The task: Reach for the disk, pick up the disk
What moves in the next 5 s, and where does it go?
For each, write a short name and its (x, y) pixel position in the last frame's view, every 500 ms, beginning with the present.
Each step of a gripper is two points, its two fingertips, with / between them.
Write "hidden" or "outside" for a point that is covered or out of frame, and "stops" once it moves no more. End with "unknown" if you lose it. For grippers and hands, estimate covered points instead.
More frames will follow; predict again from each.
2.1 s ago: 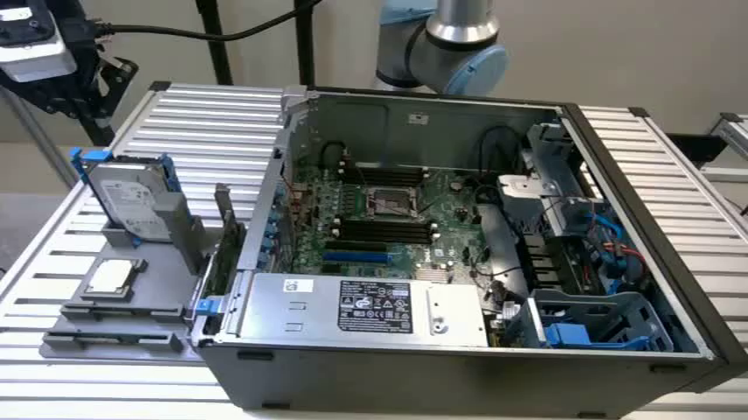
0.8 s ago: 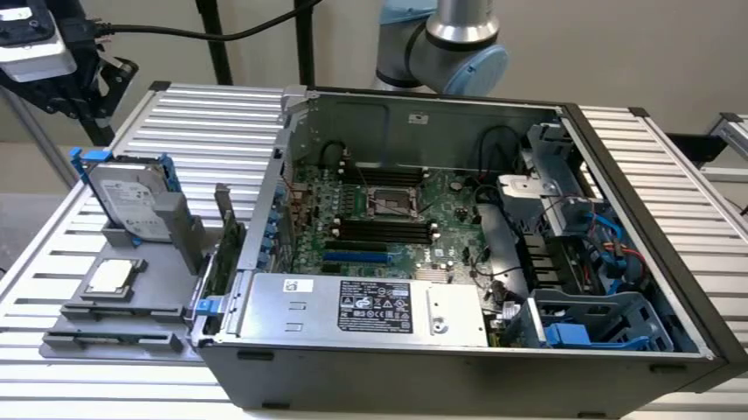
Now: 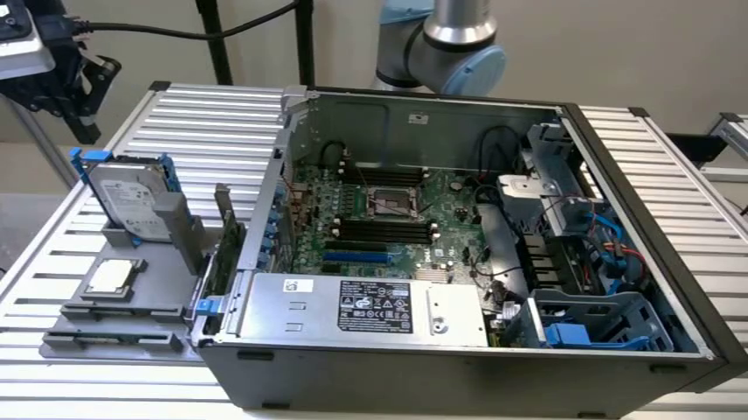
black two-finger gripper: (85, 141)/(95, 139) (83, 138)/(93, 136) (81, 136)/(91, 133) (79, 133)/(89, 131) stops

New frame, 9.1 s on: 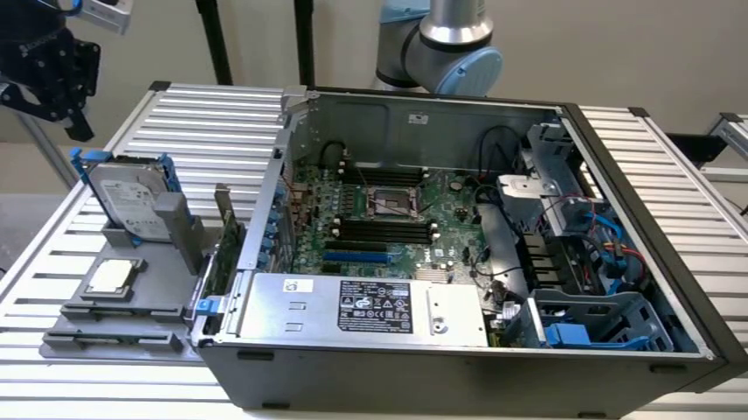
black two-finger gripper: (79, 140)/(90, 135) (81, 141)/(91, 136) (82, 142)/(92, 136) (83, 143)/(92, 137) (84, 144)/(93, 138) (80, 149)/(97, 132) (79, 153)/(100, 131) (80, 157)/(103, 133) (83, 163)/(106, 138) (87, 169)/(108, 143) (90, 174)/(111, 148)

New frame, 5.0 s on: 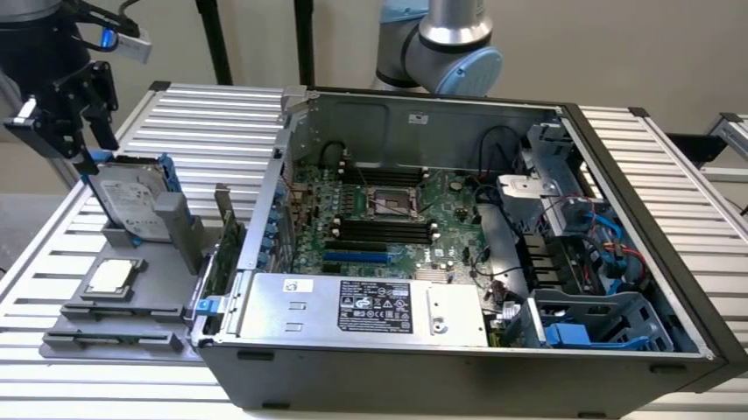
black two-finger gripper: (90, 174)/(111, 148) (92, 177)/(113, 151) (94, 181)/(115, 155) (97, 185)/(116, 158) (98, 187)/(118, 160) stops

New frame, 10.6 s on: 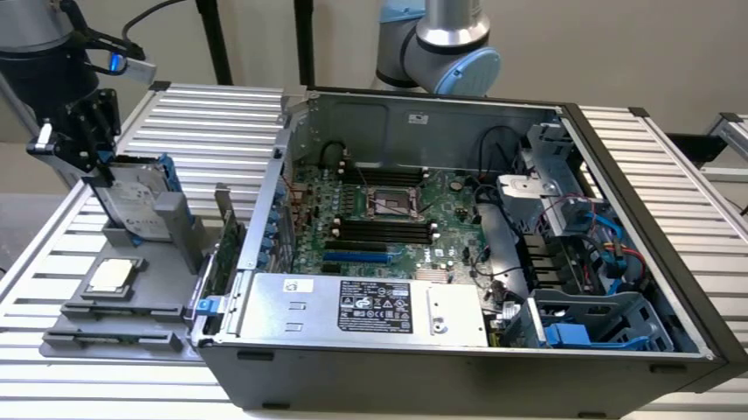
hard drive in blue caddy: (133, 197) (133, 197) (133, 197) (133, 196) (133, 195) (132, 193) (132, 191) (130, 184) (127, 176) (123, 163) (119, 148)
black two-finger gripper: (104, 186)/(112, 174) (104, 186)/(112, 174) (104, 186)/(112, 174) (103, 185)/(112, 173) (103, 184)/(111, 172) (102, 183)/(110, 171) (101, 180)/(109, 169) (96, 172)/(104, 160) (91, 163)/(99, 152) (83, 147)/(92, 136) (77, 131)/(85, 119)

